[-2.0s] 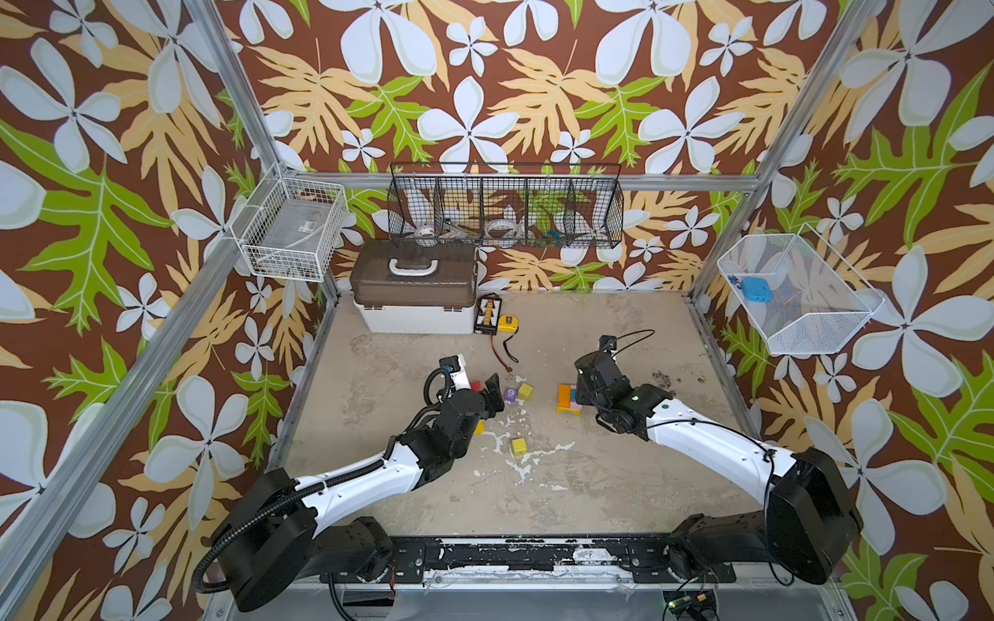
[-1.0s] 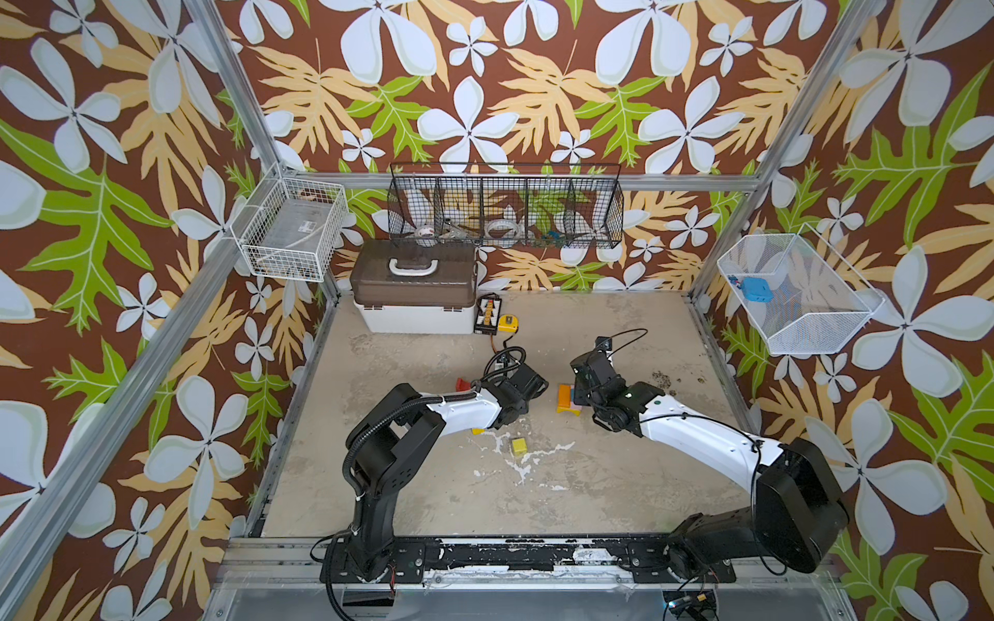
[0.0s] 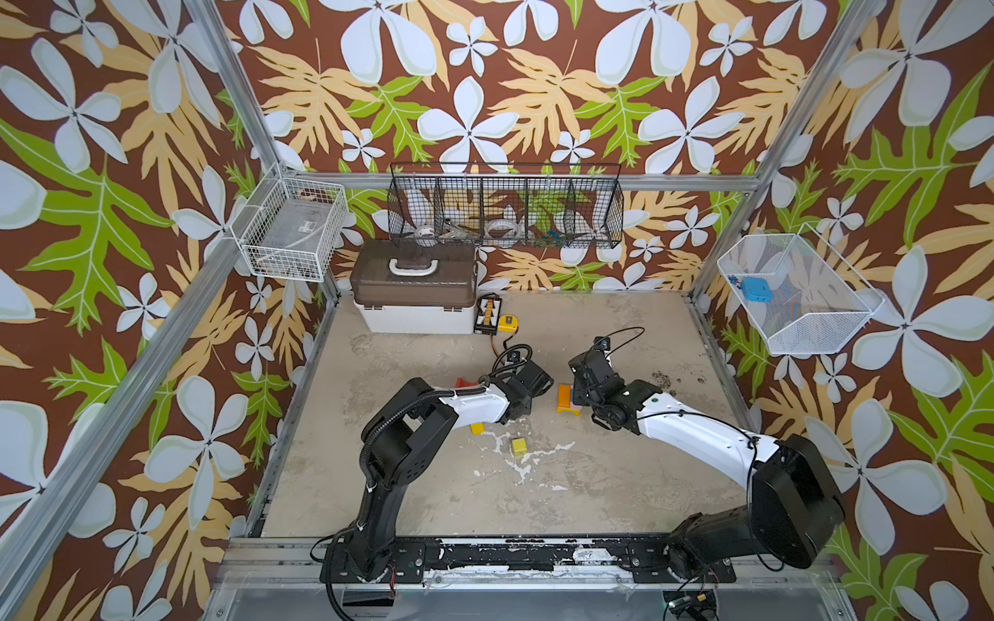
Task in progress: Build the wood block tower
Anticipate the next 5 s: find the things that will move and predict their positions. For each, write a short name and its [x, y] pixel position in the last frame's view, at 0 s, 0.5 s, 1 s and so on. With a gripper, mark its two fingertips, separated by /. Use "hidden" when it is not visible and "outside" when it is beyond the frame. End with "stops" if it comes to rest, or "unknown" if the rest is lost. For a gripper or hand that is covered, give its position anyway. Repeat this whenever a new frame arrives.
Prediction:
robot's left gripper: [501, 395]/[518, 397] [502, 395]/[517, 396] [503, 393]/[517, 394] [499, 393]/[510, 394] [492, 366]/[505, 367] [537, 380]/[544, 394] [559, 402]/[558, 417] [566, 406]/[564, 419] [572, 396]/[571, 408] stops
robot's right gripper: [580, 381]/[601, 383] [580, 383]/[600, 384] [579, 383]/[599, 385] [579, 382]/[600, 383] [595, 375]/[618, 379] [612, 372]/[640, 381] [611, 372]/[639, 382] [613, 372]/[641, 382] [616, 373]/[643, 383] stops

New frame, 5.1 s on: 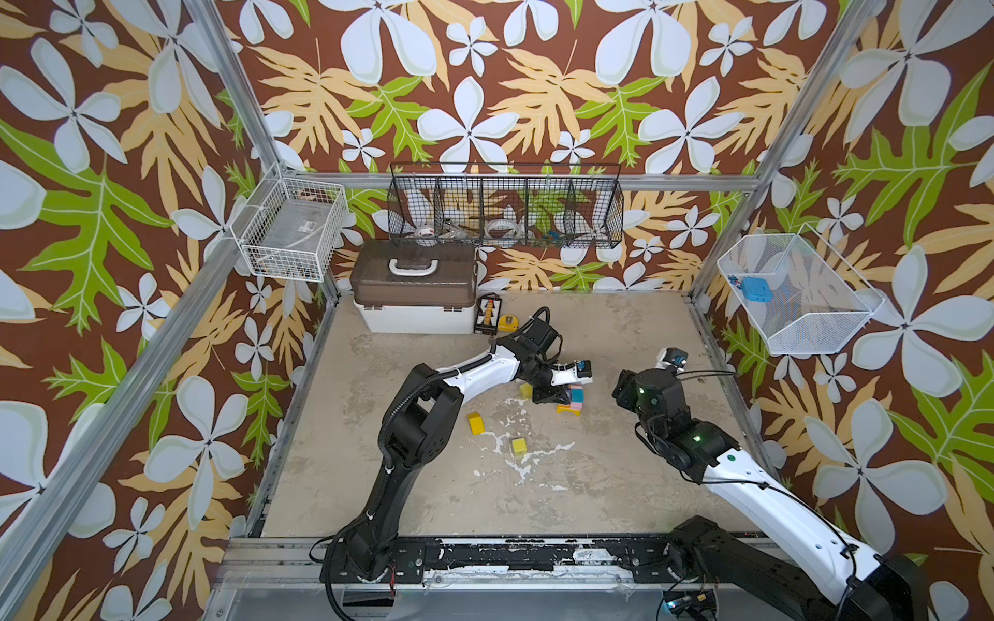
robot's left gripper: [569, 392]/[569, 403] [569, 392]/[569, 403] [569, 392]/[570, 403] [569, 381]/[571, 415] [561, 361]/[570, 400] [459, 348]/[500, 355] [488, 382]/[513, 380] [520, 397]/[544, 397] [530, 397]/[553, 399] [533, 394]/[556, 396] [535, 390]/[558, 392]
robot's right gripper: [622, 372]/[648, 384] [623, 372]/[649, 384] [623, 372]/[649, 384] [623, 372]/[649, 384] [620, 374]/[647, 385] [612, 382]/[637, 392] [602, 393]/[624, 402] [595, 396]/[615, 404] stops

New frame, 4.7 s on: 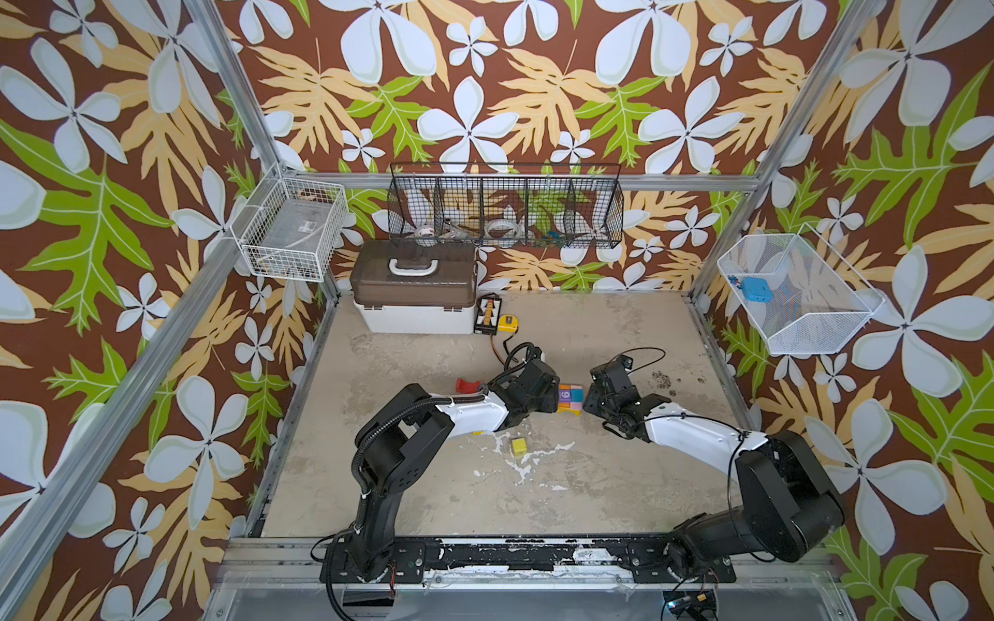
robot's right gripper: [589, 395]/[608, 402] [588, 396]/[606, 403] [587, 396]/[605, 403] [584, 396]/[601, 402] [586, 394]/[603, 400] [585, 393]/[602, 398] [585, 392]/[602, 397] [586, 391]/[603, 396] [587, 390]/[604, 395] [588, 386]/[605, 392] [582, 380]/[600, 384]

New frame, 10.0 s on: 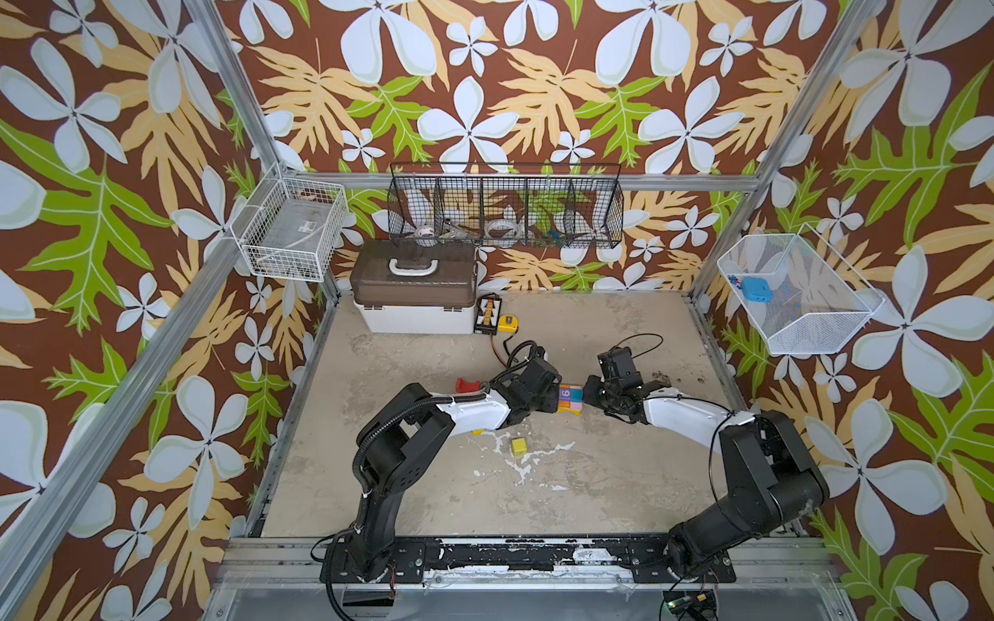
robot's left gripper: [537, 390]/[558, 393] [537, 390]/[558, 393] [529, 375]/[552, 378] [448, 359]/[483, 351] [398, 389]/[434, 367] [402, 381]/[441, 363] [410, 379]/[448, 364] [412, 379]/[450, 365] [418, 379]/[456, 367] stops
robot's right gripper: [583, 390]/[596, 395] [586, 389]/[599, 394] [593, 384]/[607, 389] [583, 370]/[610, 376] [513, 370]/[552, 361] [500, 393]/[533, 377] [511, 394]/[534, 384] [516, 393]/[527, 388] [521, 386]/[529, 382] [574, 375]/[584, 376] [578, 387]/[588, 388]

